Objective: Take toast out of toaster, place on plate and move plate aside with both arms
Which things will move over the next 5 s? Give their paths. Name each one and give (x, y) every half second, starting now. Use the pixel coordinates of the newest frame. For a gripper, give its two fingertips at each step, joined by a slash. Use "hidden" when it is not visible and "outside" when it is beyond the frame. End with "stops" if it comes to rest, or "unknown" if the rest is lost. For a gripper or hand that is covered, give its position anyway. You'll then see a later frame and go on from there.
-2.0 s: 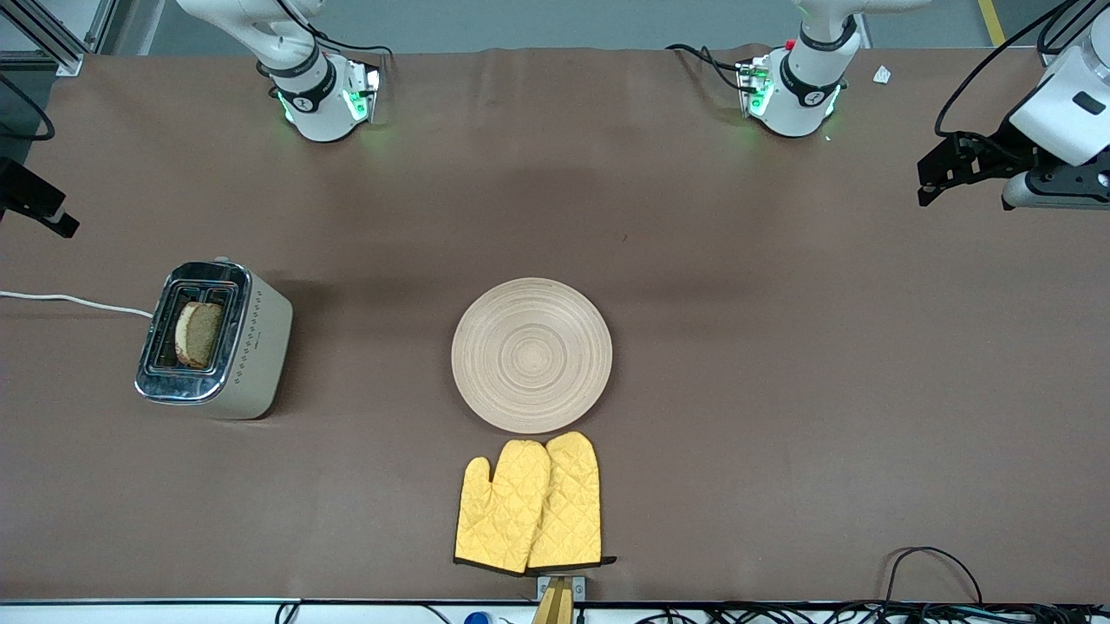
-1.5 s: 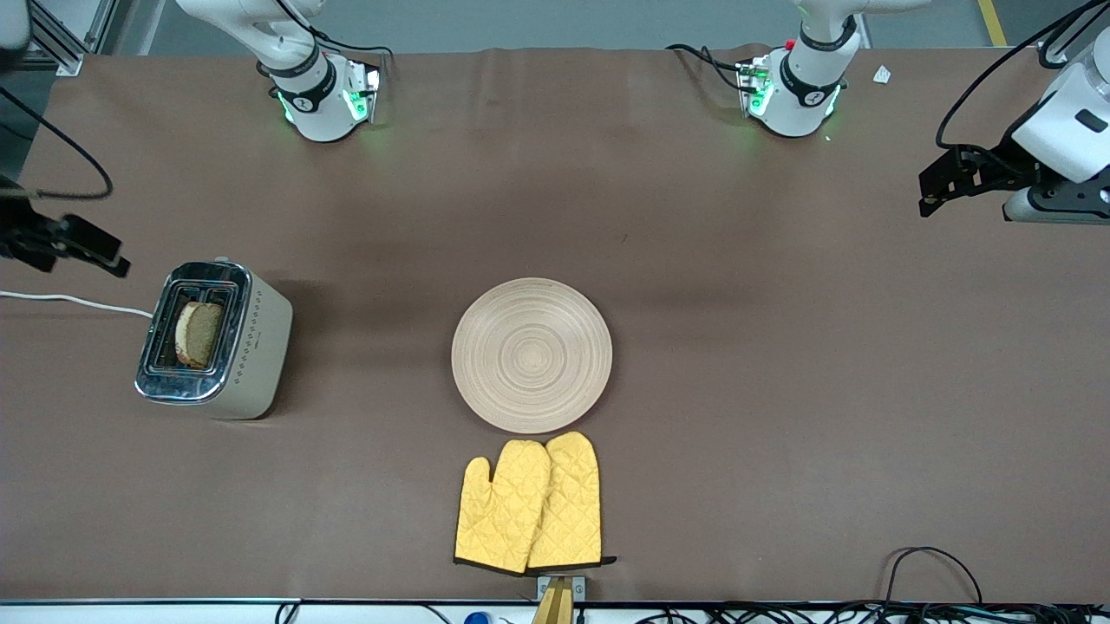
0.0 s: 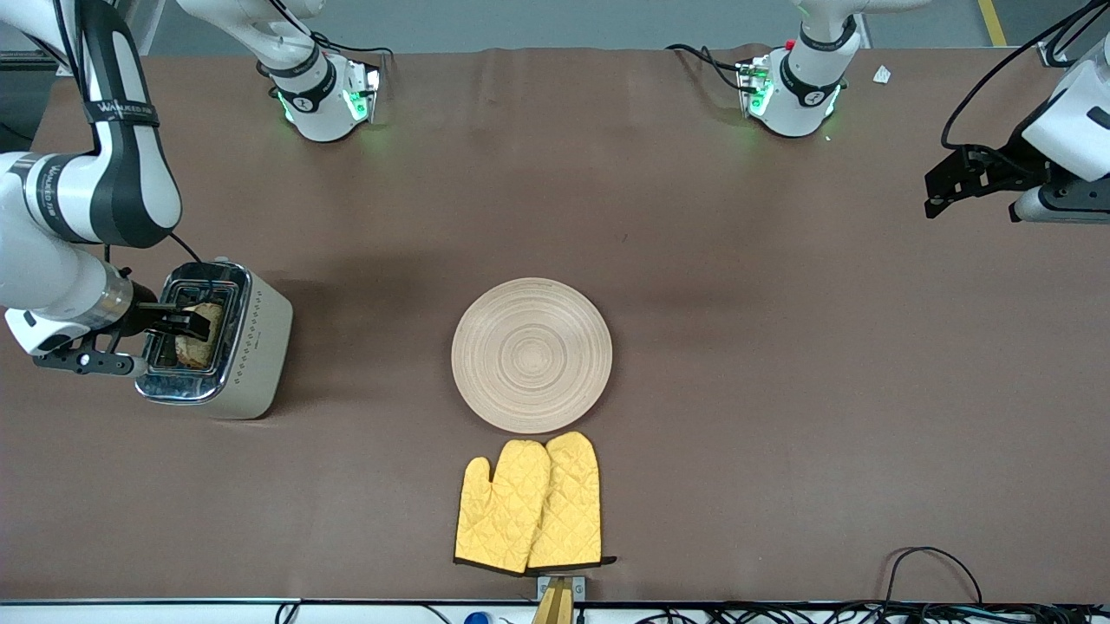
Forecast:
slice of toast: (199, 335) (199, 335) (202, 334) (269, 330) (422, 325) (470, 329) (509, 334) (515, 342) (509, 350) stops
robot's left gripper: (930, 212)/(1007, 216) (930, 212)/(1007, 216) (930, 212)/(1007, 216) (930, 212)/(1007, 216) (930, 213)/(1007, 216) (930, 213)/(1007, 216) (928, 216)/(1004, 220) (911, 224)/(985, 228) (894, 234)/(965, 240) (863, 249)/(930, 258) (786, 291)/(840, 301)
robot's right gripper: (159, 330)/(202, 335) (173, 332)/(200, 335) (187, 336)/(192, 336) (247, 320)/(252, 321) (416, 322)/(419, 323) (509, 316)/(512, 317) (484, 329)/(487, 329) (490, 341)/(493, 340) (480, 349)/(483, 348) (461, 350)/(489, 348) (455, 350)/(491, 347)

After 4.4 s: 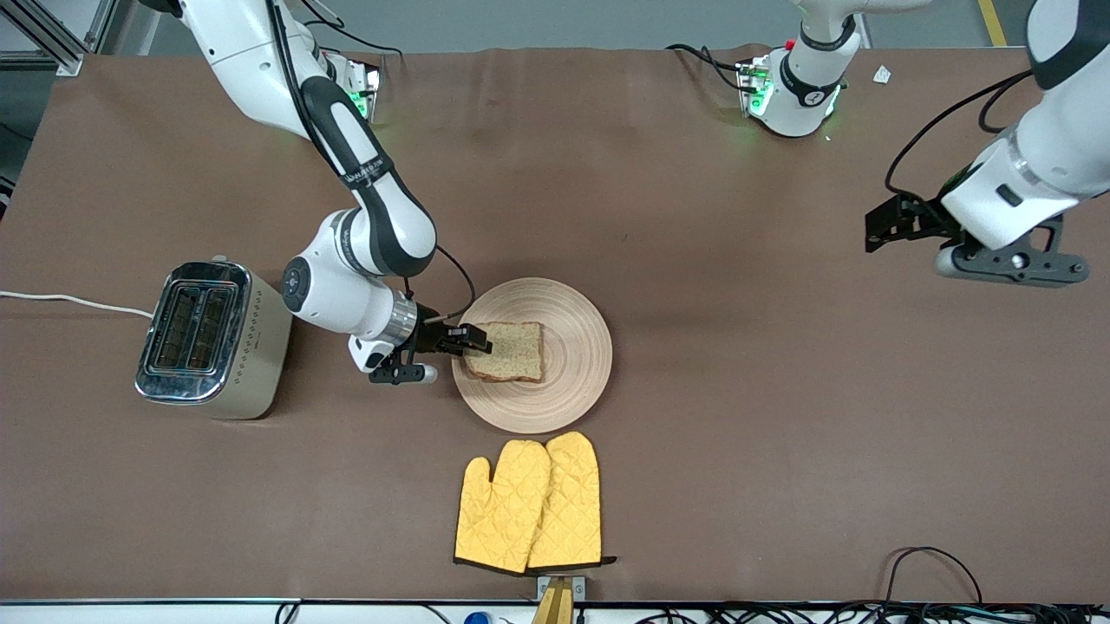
slice of toast: (503, 352) (503, 352) (503, 352) (503, 352) (503, 352) (503, 352) (503, 352) (503, 352) (509, 374) (561, 365) (683, 355)
round wooden plate: (531, 355) (531, 355) (531, 355) (531, 355) (531, 355) (531, 355) (531, 355) (531, 355) (537, 362) (592, 355) (715, 347)
robot's left gripper: (871, 245)/(940, 253) (799, 284)/(856, 295) (721, 303)/(766, 312) (637, 317)/(671, 320) (615, 313)/(638, 324) (616, 338)/(630, 344) (602, 348)/(614, 352) (596, 350)/(601, 351) (600, 356)/(602, 356) (665, 354)/(666, 355) (797, 350)/(797, 351)
robot's right gripper: (463, 351)/(488, 349) (455, 350)/(491, 347) (432, 365)/(468, 362) (362, 356)/(398, 350) (145, 285)/(195, 275) (19, 200)/(97, 203) (34, 188)/(109, 193) (44, 177)/(117, 183) stops

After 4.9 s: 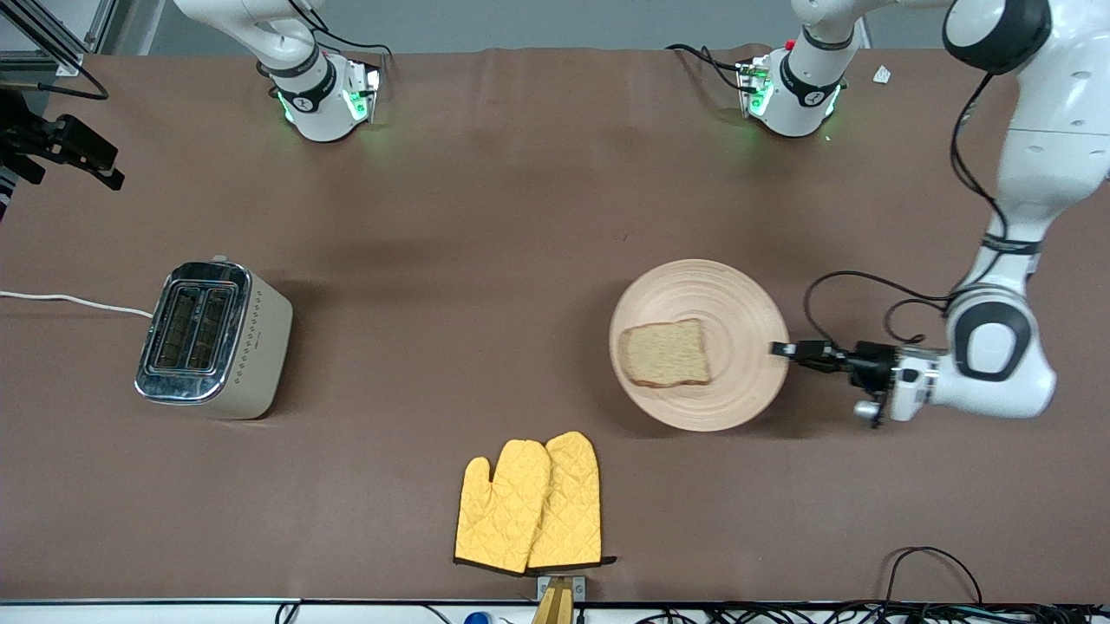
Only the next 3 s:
slice of toast: (666, 352) (756, 368) (807, 376) stops
round wooden plate: (699, 345) (788, 357) (836, 365) stops
robot's left gripper: (770, 348)/(770, 349) (881, 353)/(882, 354) (906, 353)/(907, 354) (928, 357)/(933, 368) (948, 353)/(975, 366) (890, 312)/(942, 318) (884, 236)/(959, 239)

